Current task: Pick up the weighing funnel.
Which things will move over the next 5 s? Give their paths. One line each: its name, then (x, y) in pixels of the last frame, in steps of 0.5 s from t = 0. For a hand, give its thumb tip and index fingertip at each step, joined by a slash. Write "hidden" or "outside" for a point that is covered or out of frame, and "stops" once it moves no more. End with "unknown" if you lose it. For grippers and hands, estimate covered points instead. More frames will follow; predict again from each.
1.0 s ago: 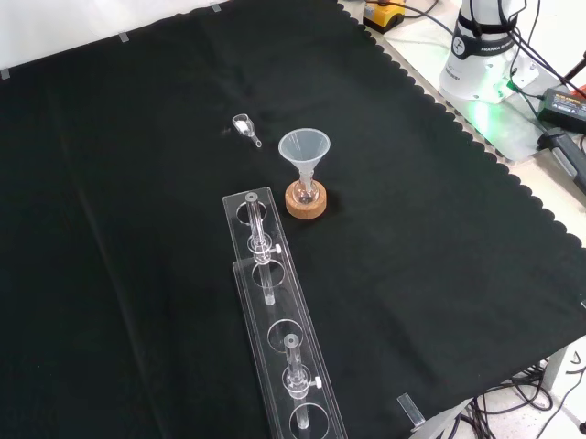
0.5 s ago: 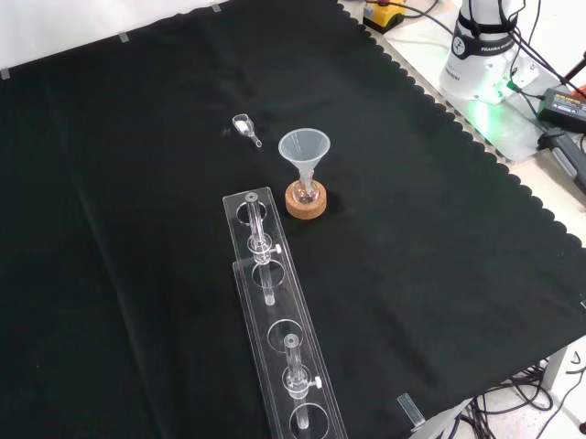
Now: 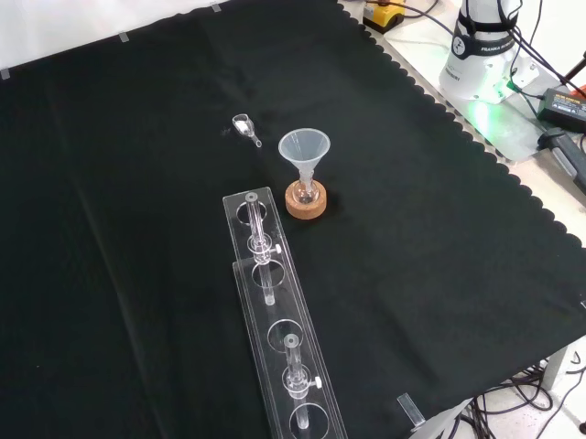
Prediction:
white five-fingered robot hand: outside outside (240, 40)/(171, 15) (241, 77)/(175, 64) (261, 95)/(195, 91) (268, 113)/(206, 113) (268, 119)/(214, 119) (271, 123)/(222, 121) (269, 128)/(222, 126) stops

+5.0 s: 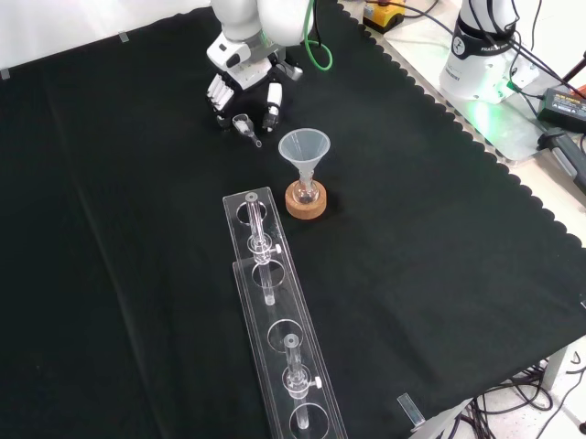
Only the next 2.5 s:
small glass weighing funnel: (245, 129) (248, 129) (249, 121) (251, 114) (247, 93) (240, 61)
white five-fingered robot hand: (268, 130)/(225, 127) (263, 134)/(230, 125) (262, 128)/(232, 117) (262, 122)/(234, 109) (260, 102)/(230, 87) (254, 71)/(222, 55)

